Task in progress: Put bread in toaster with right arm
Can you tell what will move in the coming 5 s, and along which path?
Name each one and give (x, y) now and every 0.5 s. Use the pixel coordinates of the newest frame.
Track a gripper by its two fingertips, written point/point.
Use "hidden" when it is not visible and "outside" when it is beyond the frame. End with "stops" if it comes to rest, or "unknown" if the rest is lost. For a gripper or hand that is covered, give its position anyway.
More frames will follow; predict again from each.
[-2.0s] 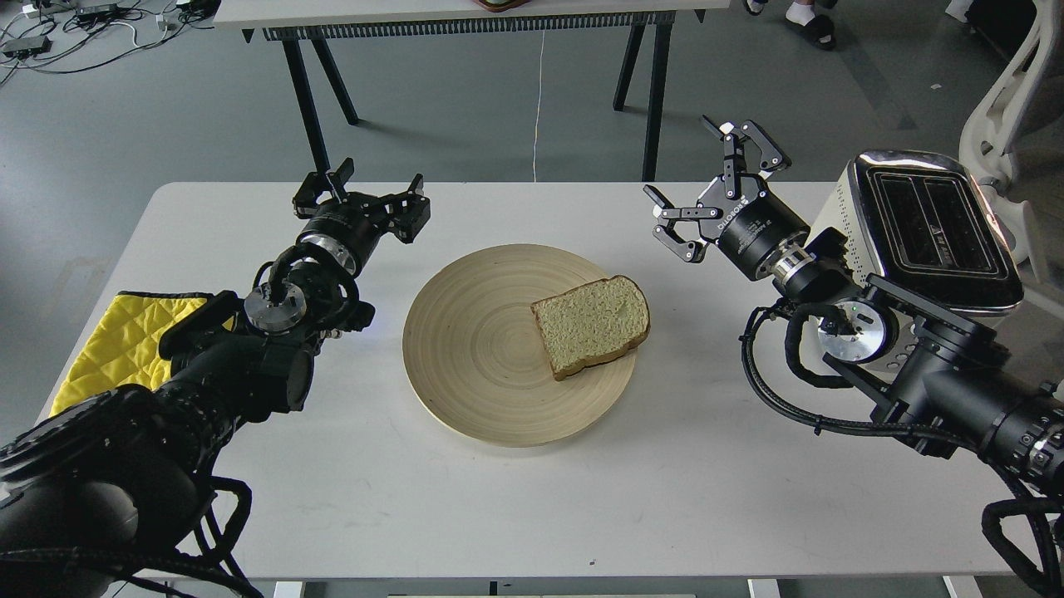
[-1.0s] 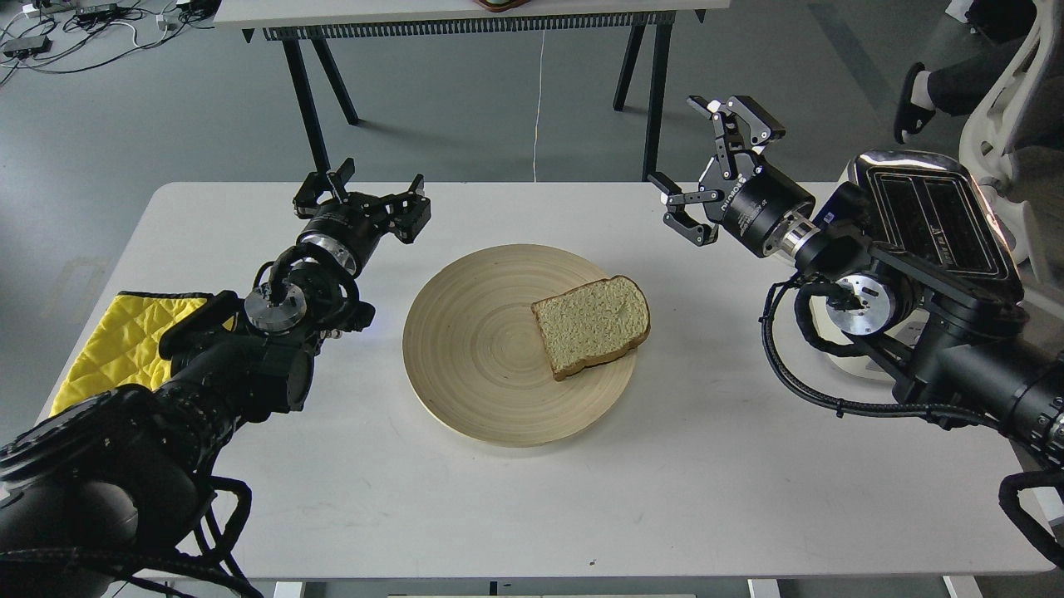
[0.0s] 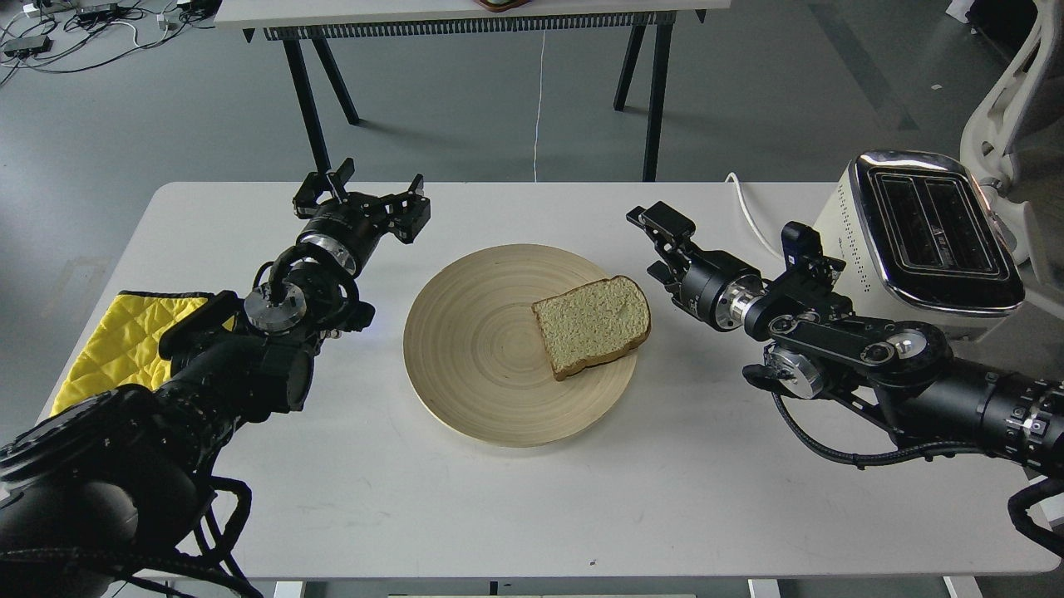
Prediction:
slice of bread: (590, 326) (590, 326) (590, 326) (590, 326) (590, 326) (590, 326) (588, 326) (585, 325) (580, 323) (574, 296) (591, 223)
robot's right gripper: (634, 217)/(652, 266) (635, 248)/(659, 292) (635, 260)/(653, 291) (631, 277)/(648, 302) (631, 281)/(645, 302) (631, 285)/(644, 303) (632, 285)/(644, 302) (634, 290)/(639, 298) (630, 288)/(633, 292) (622, 261)/(623, 262) (644, 184)/(644, 185)

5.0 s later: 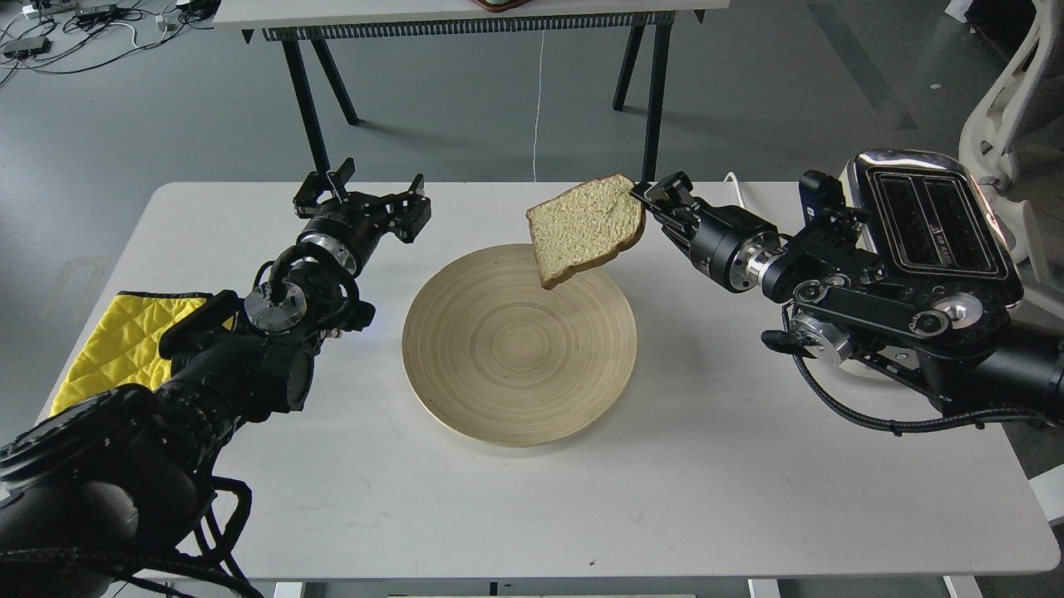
slice of bread: (583, 229) (758, 93) (938, 67) (1004, 96) (993, 136) (986, 154) (975, 169) (970, 177) (966, 193) (957, 194) (953, 196)
robot's right gripper: (640, 190)/(640, 191) (831, 45)/(831, 45) (1040, 4)/(1041, 4) outside outside outside (1048, 121)/(1048, 121) (1048, 128)/(1049, 128) (1039, 149)/(1040, 149) (1024, 147)/(1031, 153) (1016, 148)/(1026, 157)

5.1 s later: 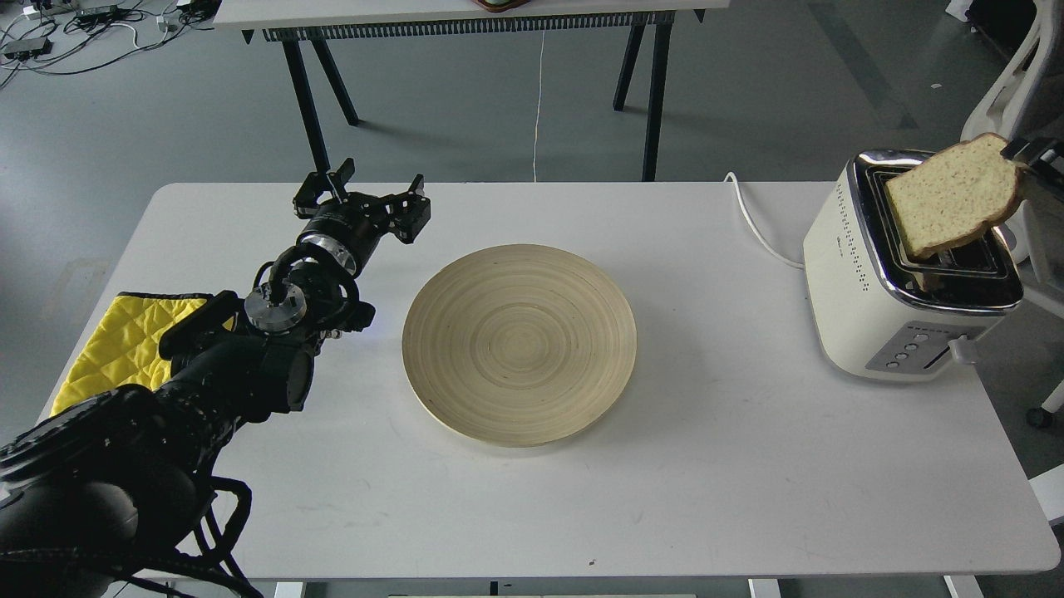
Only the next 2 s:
slice of bread: (953, 196) (916, 218) (919, 218) hidden (919, 218)
robot's right gripper: (1012, 149)/(1024, 158) (981, 142)/(1020, 173) (885, 84)/(912, 144) (740, 7)/(715, 90) (675, 73)/(638, 144)

